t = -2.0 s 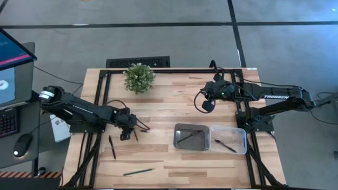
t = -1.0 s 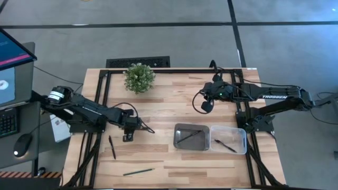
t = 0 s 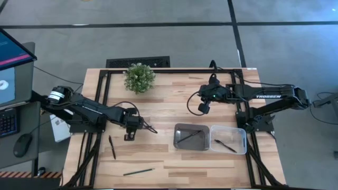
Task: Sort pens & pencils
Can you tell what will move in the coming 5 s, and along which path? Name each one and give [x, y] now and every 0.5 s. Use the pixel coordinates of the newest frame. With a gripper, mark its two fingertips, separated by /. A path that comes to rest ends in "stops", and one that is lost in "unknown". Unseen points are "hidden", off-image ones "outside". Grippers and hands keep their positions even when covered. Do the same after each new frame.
clear pen with black cap: [140, 126] [155, 116] [165, 113] [175, 112] [183, 111] [189, 108] [192, 107] [194, 106] [194, 105] [196, 107] [198, 109]
robot's left gripper: [136, 126]/[136, 128] [152, 116]/[152, 117] [167, 111]/[166, 112] [175, 111]/[174, 112] [179, 107]/[178, 108] [185, 105]/[184, 106] [187, 100]/[186, 101] [187, 98]/[186, 99] [186, 98]/[186, 99] [187, 99]/[187, 101] [177, 95]/[176, 97]
robot's right gripper: [197, 95]/[198, 93] [197, 96]/[198, 93] [199, 100]/[200, 98] [199, 104]/[200, 101] [195, 113]/[197, 106] [194, 114]/[196, 106] [194, 114]/[196, 106] [193, 114]/[195, 107] [195, 111]/[195, 109] [194, 112]/[195, 111] [199, 114]/[199, 112]

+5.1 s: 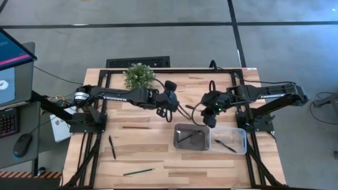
clear pen with black cap: [199, 110] [209, 122] [224, 131] [226, 134] [228, 138] [230, 141] [229, 143] stops
robot's left gripper: [174, 96]/[173, 98] [170, 100]/[169, 102] [169, 102]/[168, 104] [169, 102]/[169, 104] [169, 102]/[169, 104] [169, 102]/[169, 104] [169, 102]/[168, 104] [165, 101]/[164, 104] [151, 103]/[151, 105] [135, 115]/[135, 117] [118, 128]/[118, 131]
robot's right gripper: [201, 116]/[202, 114] [214, 126]/[215, 124] [227, 136]/[228, 135] [231, 142]/[232, 141] [230, 144]/[231, 142] [230, 144]/[231, 142] [234, 147]/[237, 145] [230, 143]/[234, 139] [218, 126]/[221, 120] [211, 111]/[214, 105] [205, 100]/[209, 95]

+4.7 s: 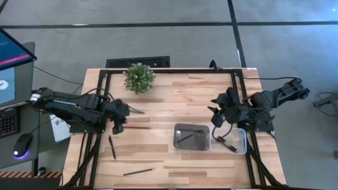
robot's left gripper: [126, 120]/[126, 122] [113, 136]/[112, 138] [109, 139]/[108, 142] [111, 138]/[110, 140] [112, 136]/[111, 140] [117, 137]/[115, 145] [118, 144]/[114, 151] [116, 143]/[110, 149] [113, 142]/[108, 147] [111, 140]/[109, 143] [111, 142]/[109, 144]
robot's right gripper: [208, 107]/[211, 101] [205, 98]/[209, 92] [204, 96]/[209, 91] [204, 97]/[208, 91] [204, 97]/[208, 91] [203, 93]/[208, 88] stops

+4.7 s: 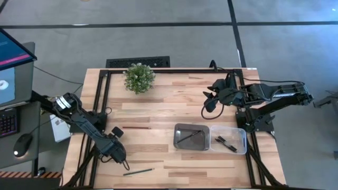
black pen: [112, 147] [117, 149] [122, 150] [140, 148] [151, 138] [153, 124] [162, 113] [168, 106] [171, 101] [175, 96] [177, 92]
robot's left gripper: [111, 142]/[109, 144] [111, 143]/[110, 144] [112, 142]/[112, 143] [127, 142]/[127, 143] [139, 136]/[139, 137] [153, 122]/[153, 123] [164, 113]/[164, 113] [169, 108]/[169, 108] [170, 99]/[169, 99] [173, 90]/[173, 90] [175, 86]/[175, 86]
robot's right gripper: [203, 92]/[208, 88] [203, 93]/[207, 88] [203, 93]/[207, 88] [203, 95]/[207, 90] [199, 105]/[202, 100] [192, 111]/[194, 105] [187, 116]/[187, 108] [186, 116]/[185, 104] [180, 107]/[184, 97] [179, 103]/[183, 97] [179, 97]/[184, 93]

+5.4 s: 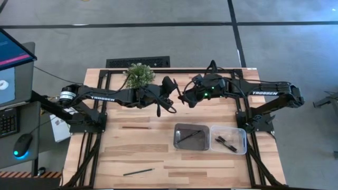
black pen: [178, 91] [180, 90] [180, 90] [180, 90] [179, 94] [191, 99] [206, 113] [219, 126] [227, 135] [228, 137] [227, 139]
robot's left gripper: [177, 85]/[176, 85] [178, 84]/[178, 84] [178, 83]/[177, 84] [178, 83]/[177, 84] [176, 79]/[174, 82] [161, 73]/[161, 77] [152, 81]/[152, 85] [155, 82]/[155, 87] [156, 83]/[156, 88] [156, 83]/[156, 88] [156, 85]/[156, 90]
robot's right gripper: [178, 98]/[183, 93] [178, 99]/[181, 95] [179, 97]/[181, 96] [180, 97]/[181, 96] [181, 98]/[182, 97] [193, 103]/[195, 101] [210, 116]/[211, 114] [223, 130]/[224, 129] [230, 140]/[231, 139] [232, 142]/[233, 140] [231, 144]/[232, 142]

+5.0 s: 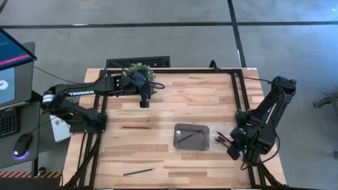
robot's left gripper: [156, 85]/[156, 90] [156, 86]/[156, 91] [156, 86]/[156, 91] [156, 86]/[156, 91] [152, 89]/[153, 93] [139, 102]/[140, 106] [131, 109]/[131, 114] [128, 112]/[128, 120] [129, 118]/[129, 126] [134, 121]/[133, 129] [131, 123]/[131, 131]
robot's right gripper: [231, 144]/[232, 142] [229, 144]/[231, 143] [228, 145]/[230, 143] [227, 147]/[229, 145] [215, 129]/[217, 126] [206, 104]/[208, 101] [203, 94]/[205, 92] stops

